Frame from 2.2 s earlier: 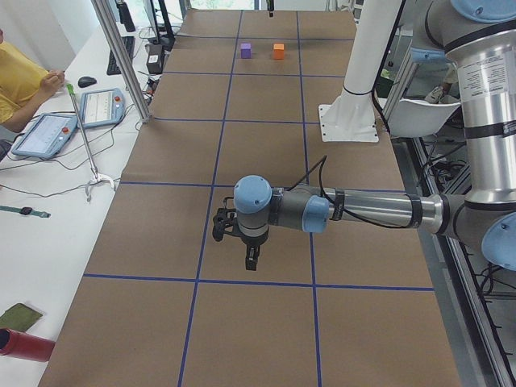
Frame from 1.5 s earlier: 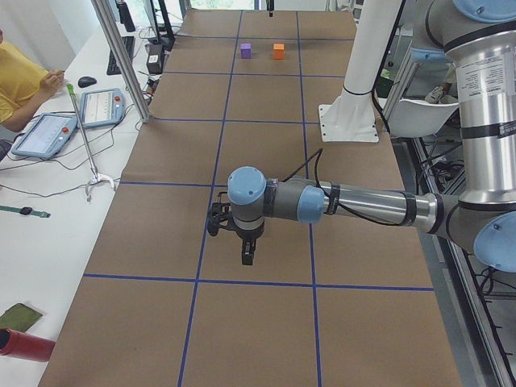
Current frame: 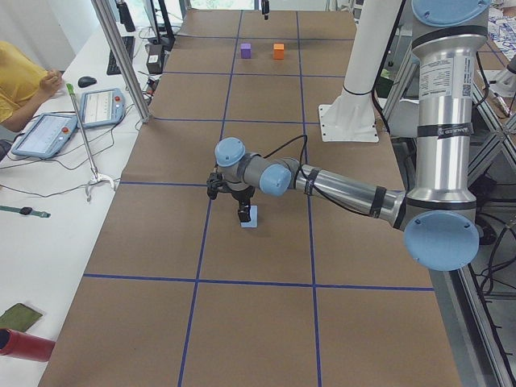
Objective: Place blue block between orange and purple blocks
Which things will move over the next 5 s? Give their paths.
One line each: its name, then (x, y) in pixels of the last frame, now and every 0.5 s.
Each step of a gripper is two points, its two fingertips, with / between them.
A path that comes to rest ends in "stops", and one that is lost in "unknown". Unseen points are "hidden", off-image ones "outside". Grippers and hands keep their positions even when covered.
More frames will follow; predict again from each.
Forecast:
light blue block: (249, 216) (249, 216) (249, 216) (247, 202) (244, 185) (255, 141) (265, 96) stops
robot's left gripper: (248, 220)/(250, 198) (252, 221)/(252, 201) (251, 226)/(251, 207) (250, 226)/(251, 209) (244, 197)/(247, 185) (256, 132)/(257, 122) (266, 104)/(266, 96) (263, 105)/(264, 97) (263, 106)/(264, 98) (260, 94)/(261, 82) (254, 89)/(254, 76)
robot's right gripper: (267, 20)/(265, 15) (267, 20)/(265, 15) (267, 21)/(265, 16) (267, 21)/(265, 16) (267, 22)/(265, 17) (267, 22)/(264, 18) (267, 22)/(263, 18) (266, 22)/(263, 17) (266, 22)/(262, 18) (265, 24)/(260, 20) (257, 39)/(256, 36)

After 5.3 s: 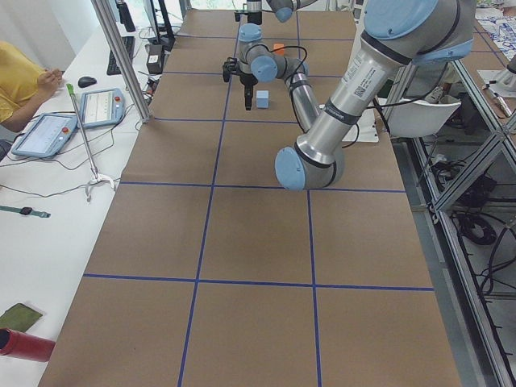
light blue block: (263, 99) hidden hidden hidden hidden hidden hidden (261, 46) (264, 39) (262, 44) (261, 49)
robot's left gripper: (248, 110)/(250, 95) (245, 138)/(249, 122) (246, 142)/(250, 126) (246, 144)/(249, 128) (246, 144)/(249, 128) (246, 144)/(250, 128) (245, 145)/(249, 129) (244, 164)/(250, 148) (242, 189)/(250, 171) (241, 201)/(251, 183) (242, 202)/(252, 184)
robot's right gripper: (256, 51)/(256, 47) (259, 74)/(261, 69) (258, 92)/(259, 83) (260, 98)/(260, 89) (262, 103)/(261, 93) (261, 104)/(260, 98) (256, 79)/(255, 74) (261, 50)/(260, 44) (264, 46)/(264, 40) (261, 49)/(261, 44) (260, 53)/(260, 48)

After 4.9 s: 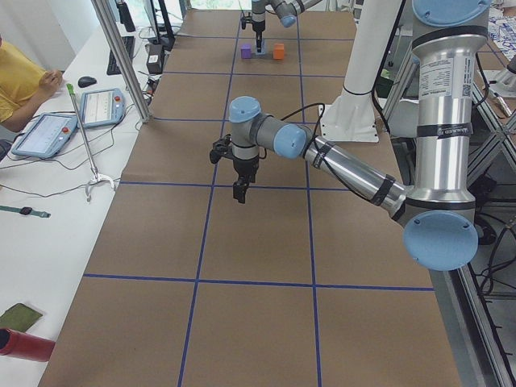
robot's left gripper: (242, 202)/(252, 184) (242, 202)/(252, 184) (242, 202)/(252, 184) (242, 202)/(252, 183) (240, 202)/(250, 183) (235, 212)/(246, 192) (229, 242)/(242, 218) (230, 268)/(241, 240) (241, 278)/(249, 249) (242, 291)/(249, 261) (246, 298)/(249, 267)
robot's right gripper: (260, 52)/(260, 47) (261, 55)/(261, 50) (261, 56)/(261, 51) (261, 56)/(261, 49) (261, 48)/(261, 40) (260, 27)/(260, 20) (259, 9)/(259, 4) (262, 5)/outside (265, 7)/(265, 1) stops

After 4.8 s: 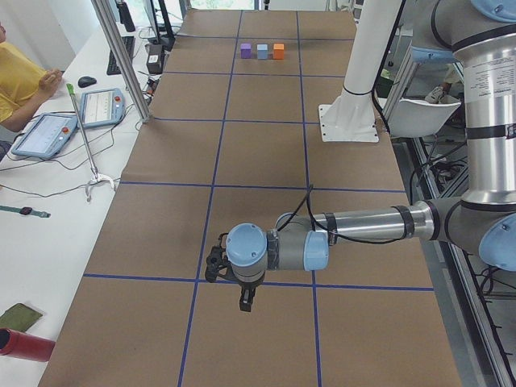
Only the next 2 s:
robot's left gripper: (249, 302)/(254, 272) (243, 293)/(244, 262) (243, 292)/(243, 262) (242, 292)/(242, 262) (239, 287)/(240, 257)

